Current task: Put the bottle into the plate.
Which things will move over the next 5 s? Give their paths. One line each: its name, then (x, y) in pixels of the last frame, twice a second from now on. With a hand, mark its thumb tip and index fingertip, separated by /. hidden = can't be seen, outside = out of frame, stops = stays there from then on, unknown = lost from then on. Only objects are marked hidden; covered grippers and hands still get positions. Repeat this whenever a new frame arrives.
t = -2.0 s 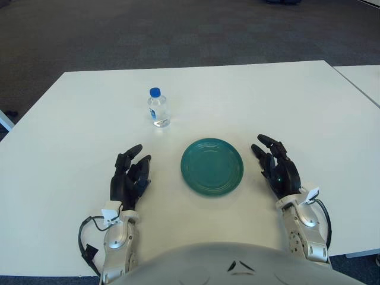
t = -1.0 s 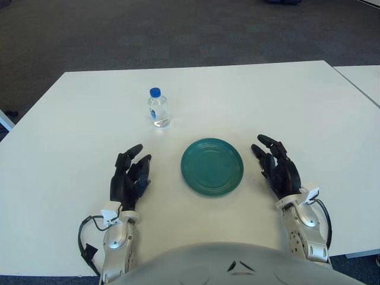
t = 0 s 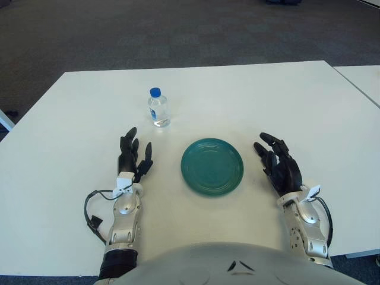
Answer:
clear water bottle with blue cap: (159, 109) (159, 109) (159, 109) (159, 109) (159, 109) (160, 108) (161, 107) (163, 106) (167, 105) (174, 107) (180, 108)
left robot hand: (150, 142)/(135, 128) (156, 139)/(136, 124) (163, 136)/(141, 120) (164, 124)/(142, 111) (162, 114)/(140, 103) (165, 111)/(142, 100) (169, 109)/(146, 97) (174, 107)/(150, 96) (178, 107)/(155, 96) (183, 111)/(164, 97) (188, 114)/(174, 97)
right robot hand: (270, 151)/(261, 134) (272, 151)/(263, 133) (276, 152)/(266, 133) (277, 152)/(266, 133) (279, 148)/(268, 132) (281, 148)/(270, 132) (284, 149)/(273, 132) (287, 150)/(275, 132) stops

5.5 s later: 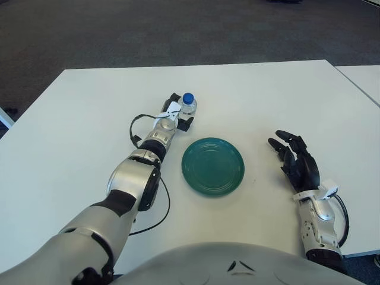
clear water bottle with blue cap: (187, 110) (186, 110) (188, 112) (194, 112) (201, 124) (203, 139) (205, 152) (204, 154) (206, 156) (207, 157) (208, 154)
left robot hand: (193, 118)/(183, 97) (192, 118)/(182, 98) (195, 120)/(187, 100) (203, 120)/(196, 100) (211, 132)/(208, 110) (212, 149)/(210, 125) (215, 162)/(214, 138) (215, 165)/(214, 140) (217, 168)/(217, 143) (218, 168)/(217, 144) (219, 165)/(218, 141)

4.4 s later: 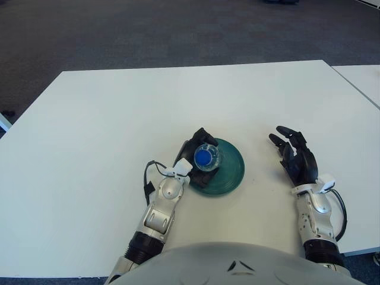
clear water bottle with blue cap: (207, 157) (207, 156) (214, 148) (224, 137) (220, 136) (218, 137) (218, 137) (210, 135) (204, 132) stops
round green plate: (213, 166) (214, 164) (214, 163) (211, 158) (207, 155) (205, 155) (204, 154) (197, 152) (192, 150) stops
left robot hand: (218, 168)/(217, 144) (218, 166)/(217, 142) (224, 160)/(220, 134) (227, 157)/(218, 124) (223, 154)/(213, 120) (220, 152)/(210, 119) (219, 151)/(208, 118) (209, 142)/(193, 112) (202, 136)/(184, 107) (197, 132)/(182, 103) (193, 128)/(182, 101)

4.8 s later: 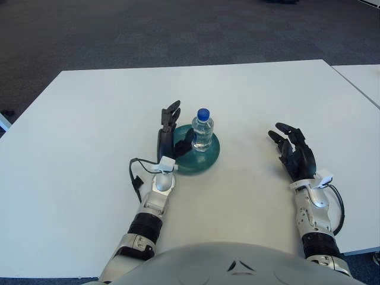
left robot hand: (192, 129)/(179, 101) (195, 128)/(185, 101) (196, 124)/(188, 99) (185, 112)/(180, 90) (165, 99)/(162, 86) (163, 108)/(160, 98) (161, 117)/(158, 109) (160, 124)/(157, 118) stops
right robot hand: (287, 140)/(276, 125) (287, 140)/(276, 124) (287, 139)/(276, 124) (286, 138)/(275, 123) (285, 137)/(275, 122) (287, 136)/(276, 121) (288, 135)/(277, 120) (292, 134)/(280, 119) (297, 134)/(285, 120) stops

